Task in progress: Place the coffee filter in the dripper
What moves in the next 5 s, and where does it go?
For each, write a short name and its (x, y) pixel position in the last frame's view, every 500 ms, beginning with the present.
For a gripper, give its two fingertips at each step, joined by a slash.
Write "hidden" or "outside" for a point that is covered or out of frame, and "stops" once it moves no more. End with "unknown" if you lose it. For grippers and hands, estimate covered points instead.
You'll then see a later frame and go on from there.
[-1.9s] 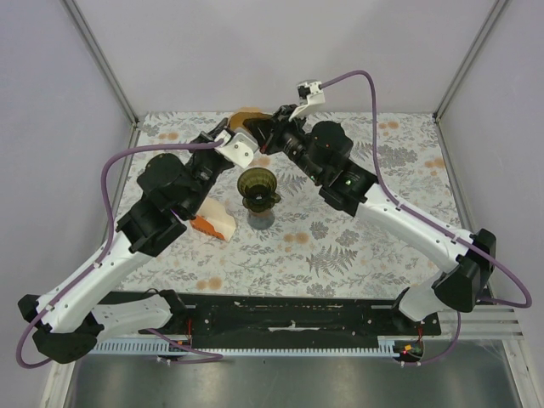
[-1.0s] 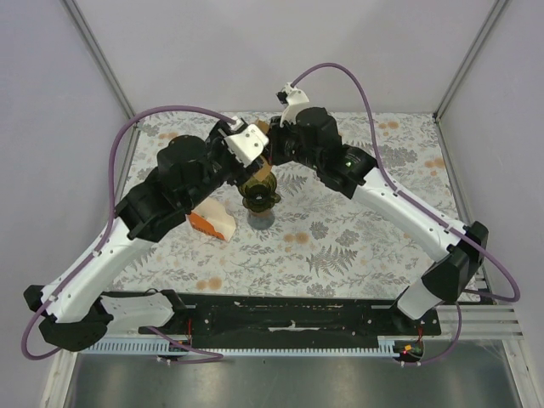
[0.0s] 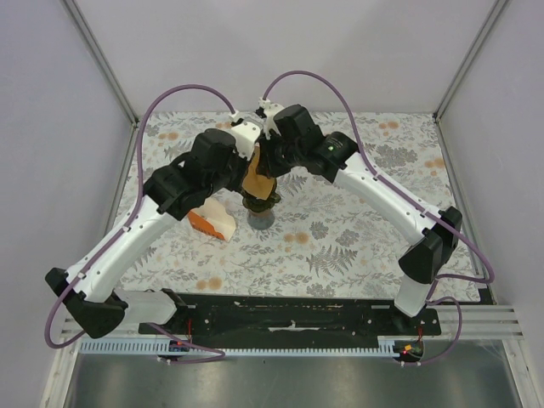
brown paper coffee filter: (258, 174) (256, 174) (254, 176) (252, 178) (253, 178) (256, 178) (255, 181) (255, 182) (250, 183) stops
robot's left gripper: (242, 169)/(246, 171) (240, 172)/(240, 172) (239, 176)/(239, 176) (240, 182)/(240, 182) (242, 184)/(242, 184) (244, 182)/(245, 182) (224, 166)/(240, 168) (220, 176)/(236, 174) (215, 178)/(227, 173) (218, 181)/(230, 176) (226, 189)/(235, 185)
robot's right gripper: (258, 171)/(258, 171) (263, 172)/(265, 171) (267, 173)/(267, 173) (266, 173)/(271, 170) (263, 166)/(263, 165) (261, 184)/(261, 184) (259, 188)/(259, 188) (258, 188)/(258, 188) (253, 193)/(253, 193) stops

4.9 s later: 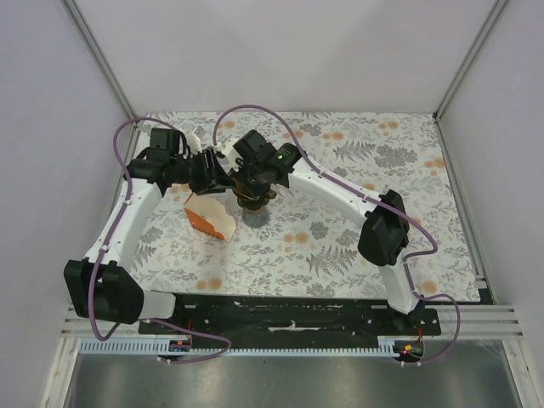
robot's left gripper: (226, 189)/(235, 185) (225, 187)/(234, 184) (224, 182)/(233, 179) (224, 183)/(233, 179) (224, 183)/(233, 179) (224, 183)/(233, 181) (229, 179)/(237, 179) (230, 179)/(237, 180) stops
robot's right gripper: (249, 193)/(249, 193) (249, 188)/(249, 188) (249, 180)/(249, 179) (249, 170)/(255, 163) (254, 169)/(272, 156) (259, 177)/(275, 167) (257, 182)/(272, 170) (255, 183)/(268, 167) (262, 181)/(265, 152) (257, 209)/(249, 189) (256, 200)/(255, 198)

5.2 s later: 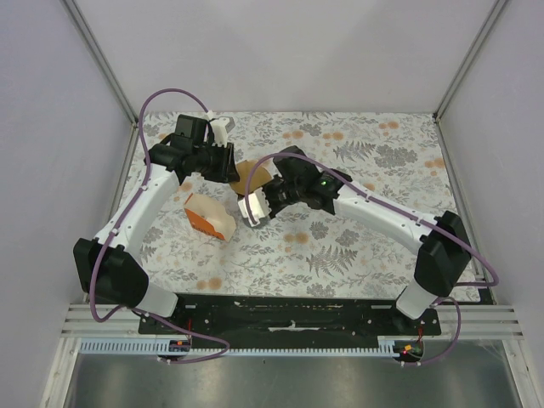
robot's right gripper: (256, 201)/(254, 196) (250, 202)/(248, 197) (251, 205)/(248, 198) (249, 203)/(248, 200) (252, 213)/(243, 191) (252, 183)/(252, 152) (243, 173)/(255, 153) (245, 170)/(247, 167) (245, 178)/(249, 167) (246, 178)/(248, 174) (245, 178)/(248, 169)

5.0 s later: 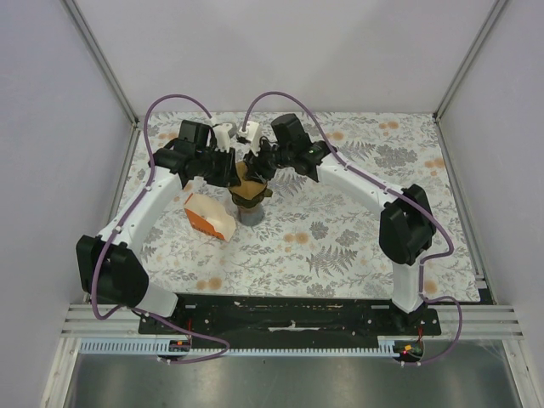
robot's left gripper: (237, 183)/(240, 184) (234, 182)/(243, 184) (231, 183)/(245, 186) (228, 173)/(245, 177) (209, 156)/(226, 157) (214, 169)/(226, 167) (222, 176)/(230, 174) (224, 184)/(231, 183) (225, 183)/(230, 182) (222, 180)/(227, 179) (219, 178)/(229, 176)
robot's right gripper: (245, 179)/(249, 169) (246, 185)/(253, 165) (246, 182)/(255, 159) (248, 176)/(257, 151) (246, 157)/(246, 157) (247, 183)/(247, 183) (245, 190)/(245, 190) (244, 191)/(244, 191) (244, 190)/(244, 190) (241, 176)/(241, 176) (240, 173)/(240, 173)

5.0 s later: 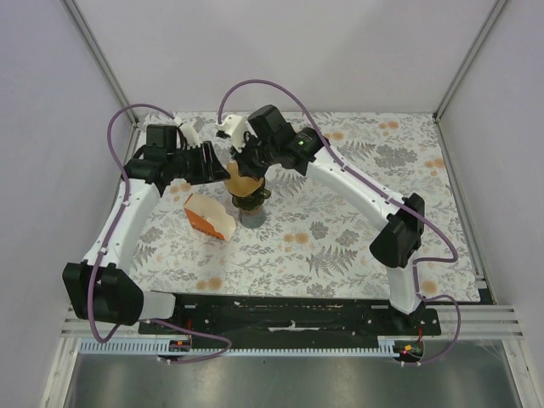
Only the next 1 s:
robot's left gripper: (219, 178)/(229, 176) (180, 146)/(200, 144) (157, 181)/(176, 175)
robot's right gripper: (240, 173)/(240, 173) (290, 145)/(314, 124) (362, 172)/(391, 171)

